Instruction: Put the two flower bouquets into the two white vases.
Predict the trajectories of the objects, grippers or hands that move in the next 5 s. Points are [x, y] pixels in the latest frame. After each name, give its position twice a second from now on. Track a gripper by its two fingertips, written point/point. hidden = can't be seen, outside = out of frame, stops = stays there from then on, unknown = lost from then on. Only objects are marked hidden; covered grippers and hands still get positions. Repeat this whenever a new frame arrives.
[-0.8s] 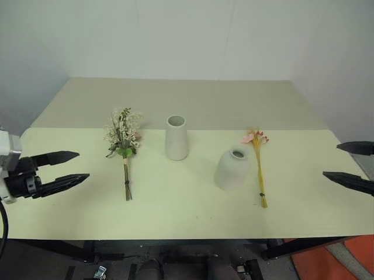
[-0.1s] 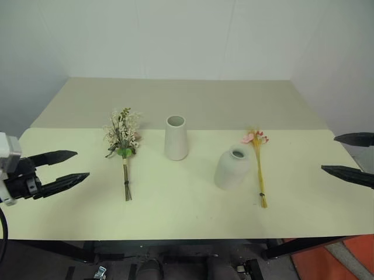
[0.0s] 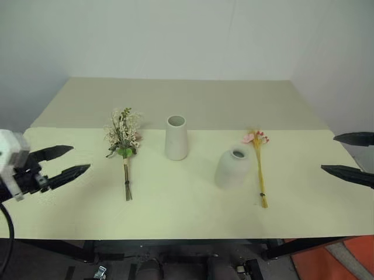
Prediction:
pink rose bouquet with white sprigs: [124, 147] [124, 147] [124, 147] [126, 140] [126, 105] [146, 83] [167, 61] [184, 67] [200, 92] [196, 92] [197, 91]
left gripper: [74, 147]/[91, 165] [102, 150]/[112, 163] [123, 153]/[128, 163] [129, 151]/[131, 159] [129, 124]/[132, 127] [150, 103]/[153, 105] [170, 82]/[174, 83] [177, 82]/[184, 89] [176, 97]/[188, 114] [135, 129]/[140, 155] [124, 147]/[128, 176]
right gripper: [333, 138]/[321, 166] [305, 131]/[297, 164] [290, 127]/[283, 163] [294, 128]/[287, 165] [297, 132]/[289, 168] [299, 135]/[288, 170] [300, 137]/[287, 171] [302, 137]/[287, 171] [304, 137]/[289, 170] [271, 141]/[257, 157] [261, 148]/[254, 161]

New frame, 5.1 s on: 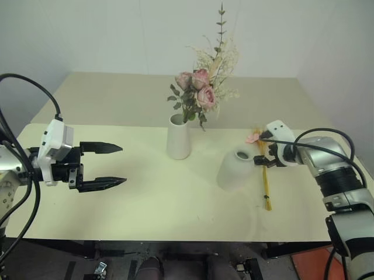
yellow wheat bouquet with pink flower: [263, 164] [264, 164] [272, 143] [284, 92] [286, 62] [259, 94] [244, 113] [248, 113] [252, 114] stops
left gripper: [123, 149]/[127, 179] [126, 147]/[129, 178] [126, 145]/[129, 176] [124, 142]/[127, 172] [122, 139]/[124, 169] [119, 138]/[123, 168] [115, 139]/[119, 169] [107, 143]/[113, 171] [100, 147]/[106, 174] [105, 146]/[108, 175] [122, 135]/[121, 162]
right gripper: [261, 149]/[255, 163] [264, 155]/[260, 164] [271, 141]/[268, 144] [281, 94]/[277, 96] [278, 73]/[273, 75] [262, 94]/[255, 95] [275, 110]/[261, 118] [320, 128]/[304, 145] [365, 145]/[347, 173] [360, 156]/[345, 184] [371, 168]/[353, 196]

